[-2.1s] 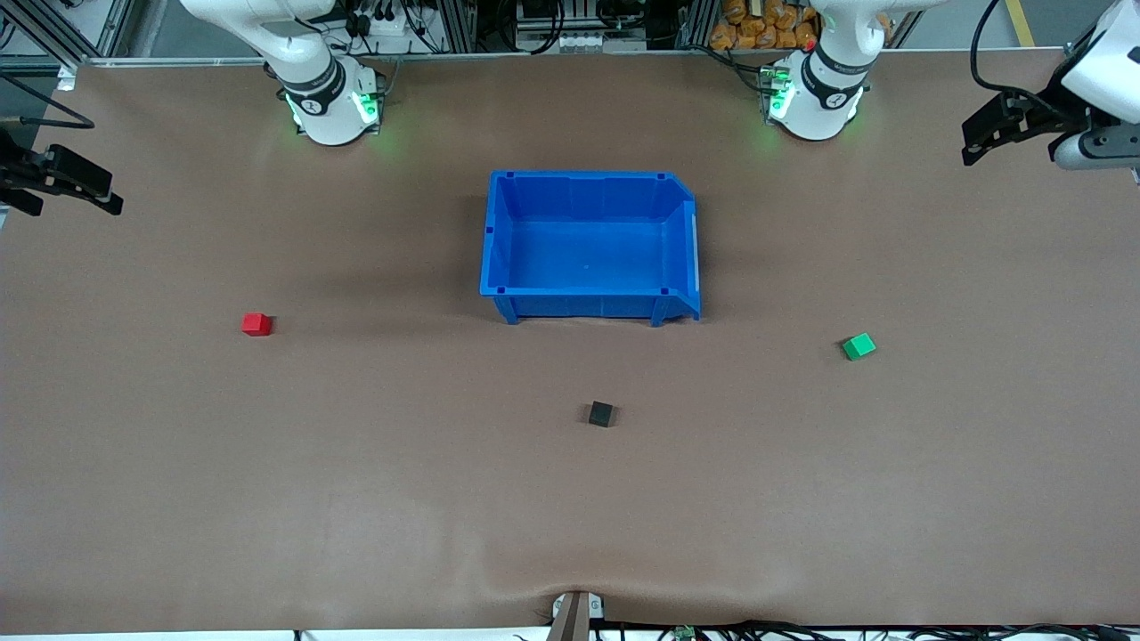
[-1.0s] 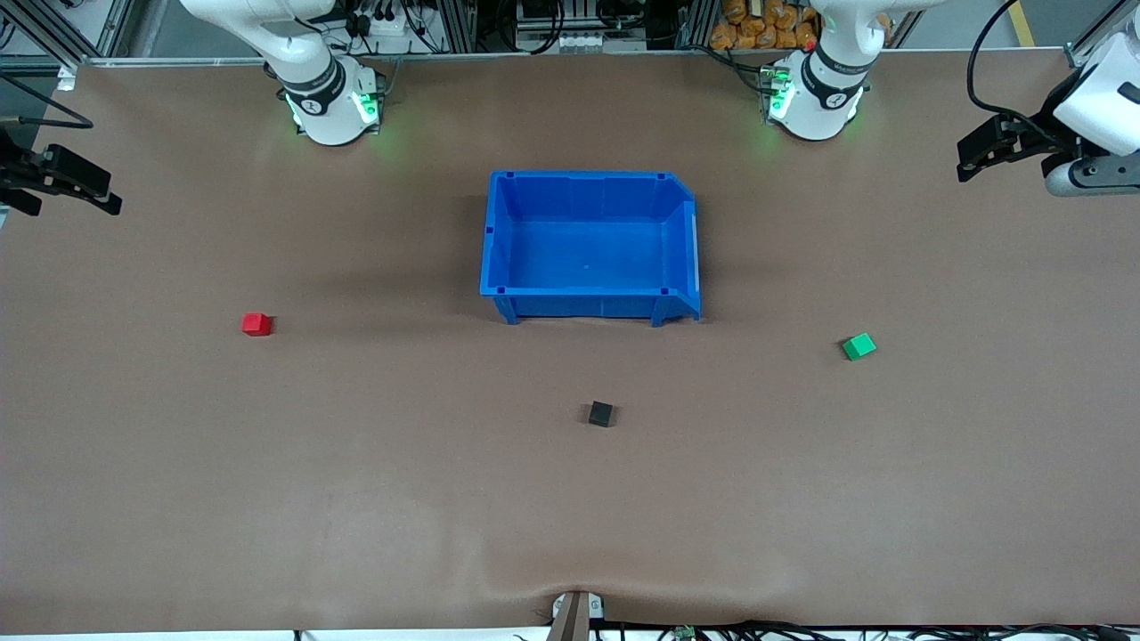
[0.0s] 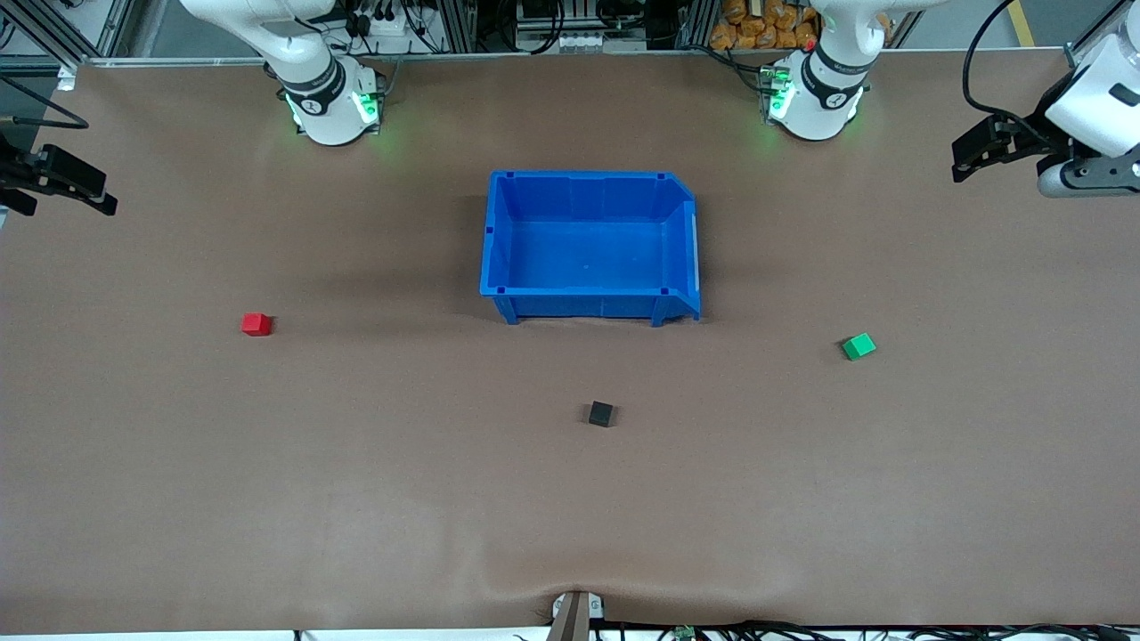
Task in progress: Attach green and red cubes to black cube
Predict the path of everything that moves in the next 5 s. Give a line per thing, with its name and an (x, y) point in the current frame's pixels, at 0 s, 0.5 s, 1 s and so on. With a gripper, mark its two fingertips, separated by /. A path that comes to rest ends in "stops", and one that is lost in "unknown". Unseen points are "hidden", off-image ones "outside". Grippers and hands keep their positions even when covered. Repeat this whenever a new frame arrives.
left gripper: (114, 208)/(105, 180) (119, 211)/(111, 185) (124, 214)/(116, 188) (126, 218)/(118, 194) (128, 227)/(119, 204) (132, 236)/(123, 215) (141, 253)/(134, 235) (142, 256)/(134, 239) (142, 265)/(135, 251) (145, 275)/(138, 261) (147, 285)/(140, 272)
right gripper: (955, 176)/(953, 146) (951, 180)/(949, 150) (948, 183)/(946, 153) (940, 191)/(938, 162) (934, 198)/(931, 172) (926, 212)/(922, 189) (911, 252)/(908, 233) (883, 303)/(880, 289) (864, 325)/(859, 313) (861, 352)/(854, 340) (856, 362)/(850, 350)

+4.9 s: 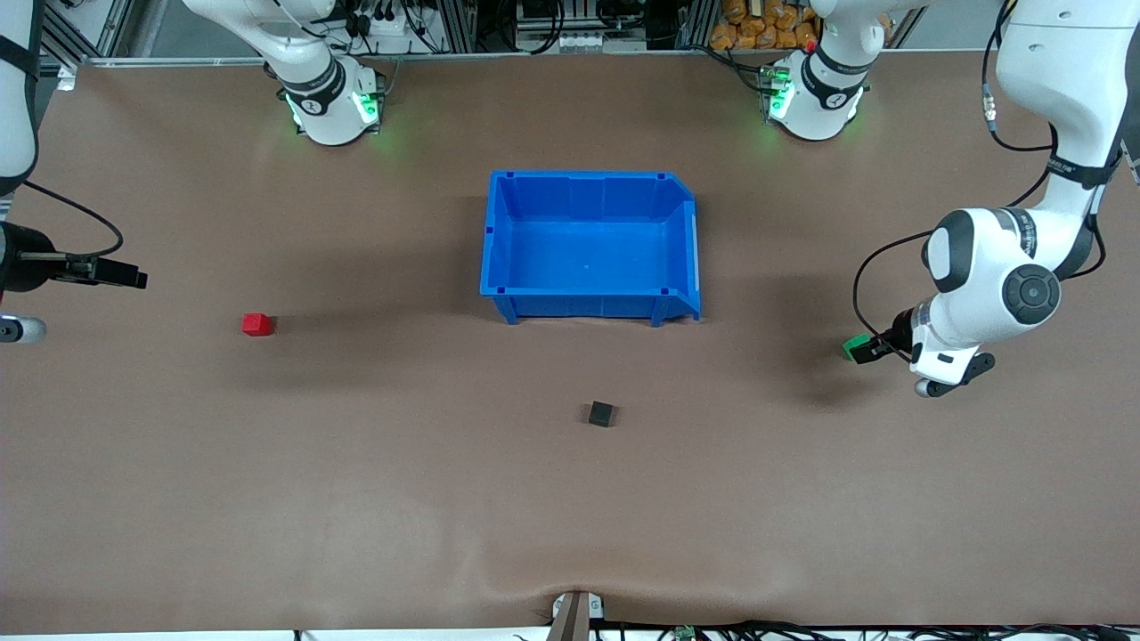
left gripper: (146, 283)/(139, 269) (151, 292)/(144, 281) (157, 297)/(151, 286) (163, 305)/(157, 294) (170, 309)/(165, 299) (178, 313)/(174, 303) (189, 317)/(187, 308) (196, 324)/(196, 314) (204, 331)/(205, 320) (211, 337)/(213, 326) (219, 342)/(221, 329)

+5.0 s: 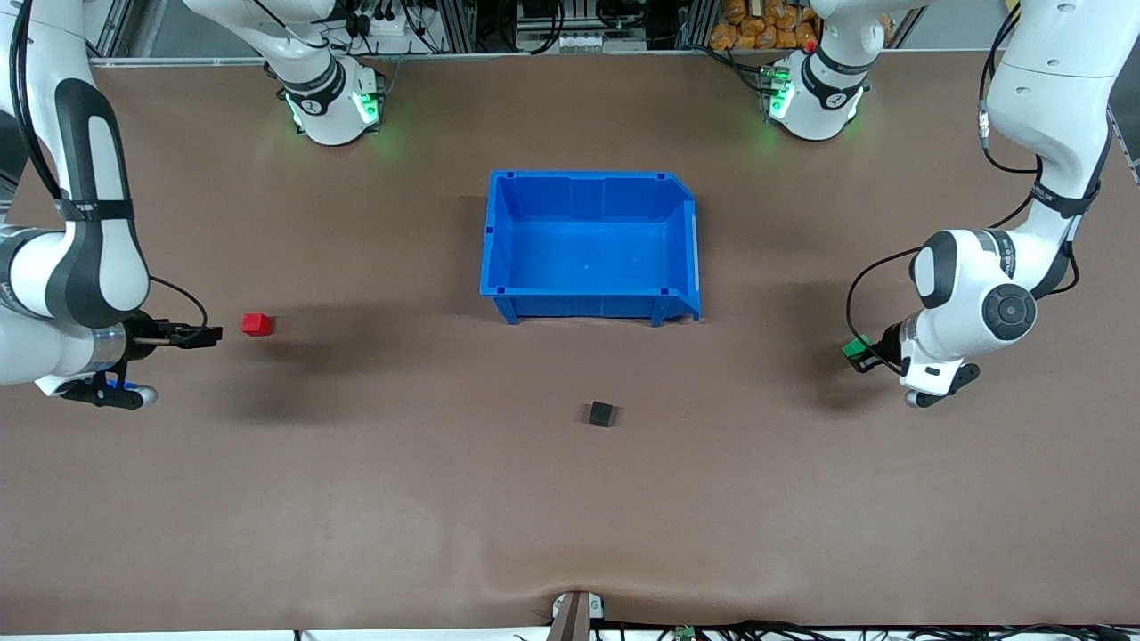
green cube: (857, 351) (853, 370) (798, 393) (730, 408) (675, 415) (638, 415) (622, 412) (617, 410) (607, 405) stops
left gripper: (219, 342)/(221, 329) (226, 349)/(228, 336) (231, 351)/(233, 338) (240, 348)/(242, 335) (251, 344)/(252, 332) (259, 344)/(259, 331) (263, 344)/(265, 331) (268, 342)/(268, 330) stops
right gripper: (855, 365)/(866, 344) (850, 384)/(864, 361) (798, 407)/(809, 382) (733, 422)/(739, 397) (678, 430)/(682, 403) (641, 430)/(645, 403) (626, 426)/(628, 399) (621, 422)/(622, 397) (611, 417)/(611, 393) (641, 434)/(646, 395) (723, 414)/(712, 391)

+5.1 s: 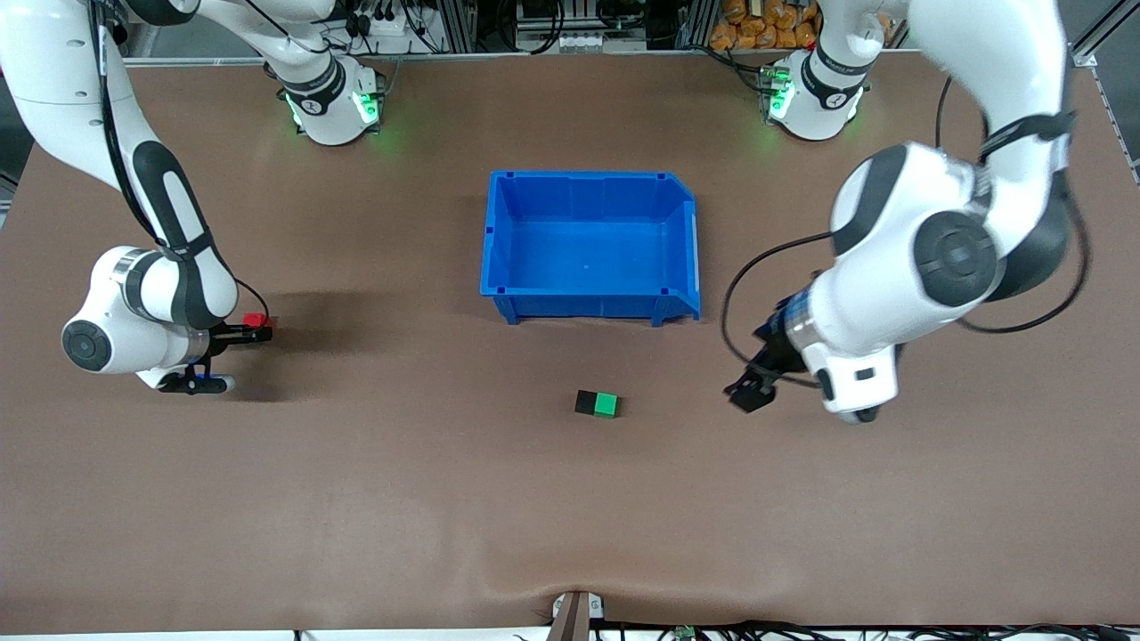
red cube: (256, 324) (255, 324) (254, 323) (253, 323) (253, 325) (257, 329) (266, 335) (275, 340) (285, 344) (296, 350) (307, 355)
left gripper: (271, 338)/(269, 326) (267, 338)/(266, 325) (264, 338)/(262, 323) (262, 339)/(260, 323) (261, 342)/(258, 325) (263, 347)/(259, 328) (271, 352)/(264, 332) (278, 355)/(270, 335) (286, 358)/(276, 337) (298, 363)/(287, 342) (309, 368)/(298, 346)
right gripper: (741, 408)/(727, 390) (823, 350)/(807, 332) (882, 300)/(868, 281) (908, 266)/(903, 243) (946, 246)/(943, 218) (968, 233)/(966, 203) (970, 229)/(968, 198) (969, 224)/(967, 191) (967, 219)/(965, 185) stops

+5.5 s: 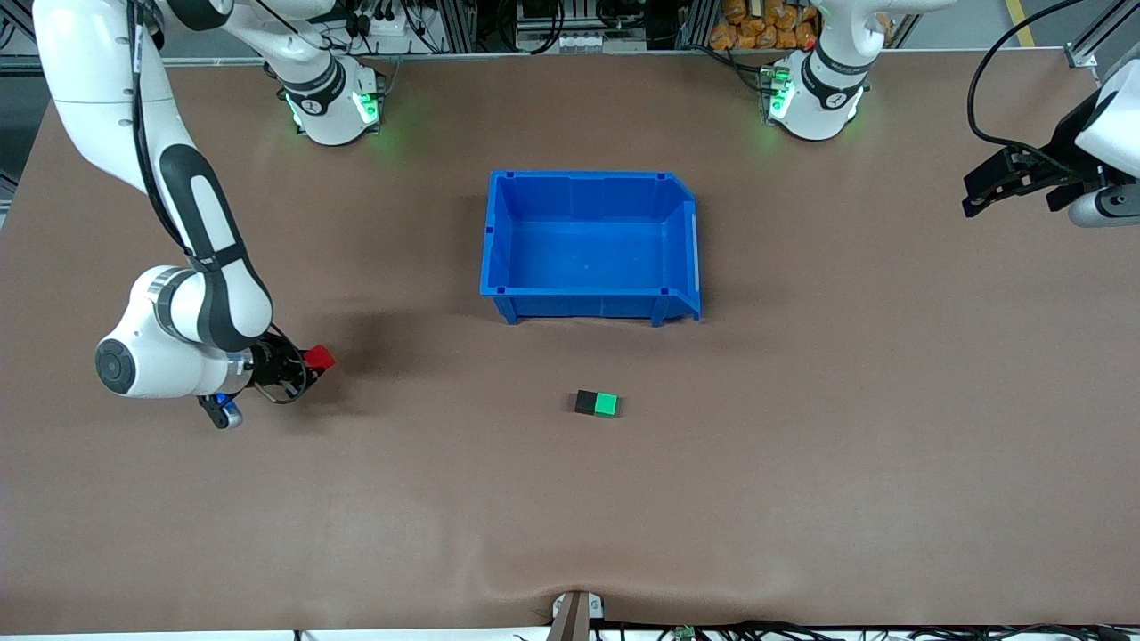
red cube: (317, 360) (333, 365) (349, 370) (365, 374) (380, 377) (396, 377) (412, 380) (430, 383) (448, 385) (462, 385) (473, 387)
left gripper: (319, 372)/(308, 351) (333, 378)/(324, 356) (348, 384)/(340, 361) (363, 389)/(357, 364) (378, 391)/(373, 366) (393, 392)/(389, 367) (410, 393)/(406, 369) (427, 396)/(425, 371) (445, 398)/(443, 373) (458, 399)/(457, 374) (469, 400)/(468, 375)

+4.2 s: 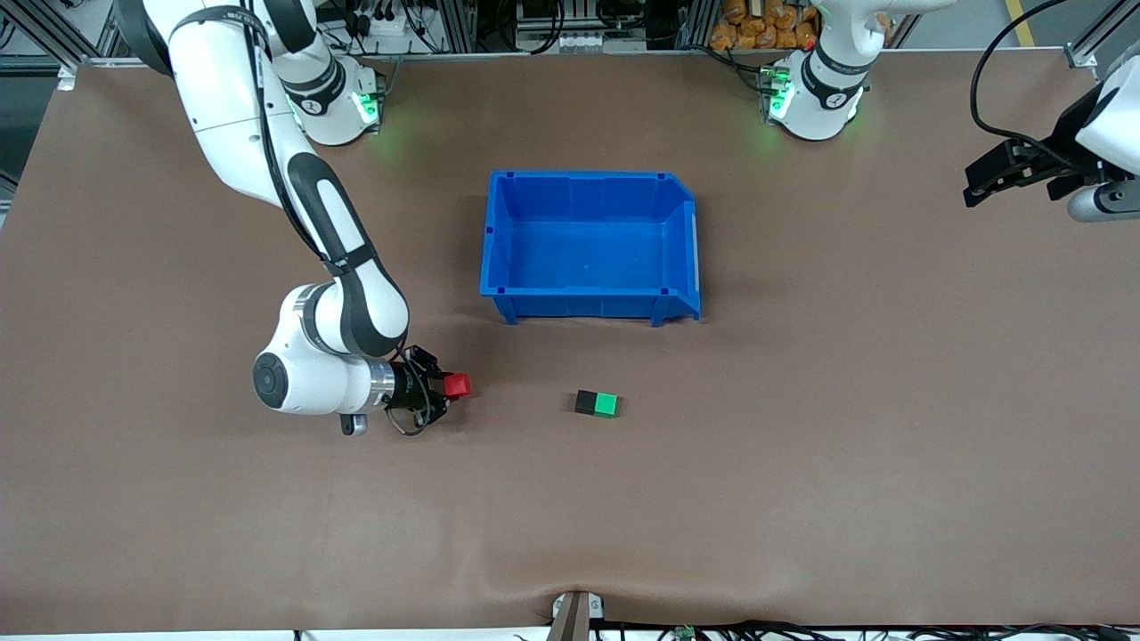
red cube: (456, 385) (467, 386) (477, 388) (486, 390) (495, 392) (503, 394) (512, 396) (523, 400) (534, 402) (545, 402) (555, 402)
left gripper: (452, 399)/(451, 374) (463, 400)/(462, 375) (474, 400)/(474, 375) (483, 402)/(483, 377) (491, 405)/(491, 380) (499, 407)/(499, 382) (509, 409)/(509, 384) (519, 413)/(519, 388) (531, 415)/(531, 390) (541, 415)/(541, 390) (552, 415)/(552, 390)

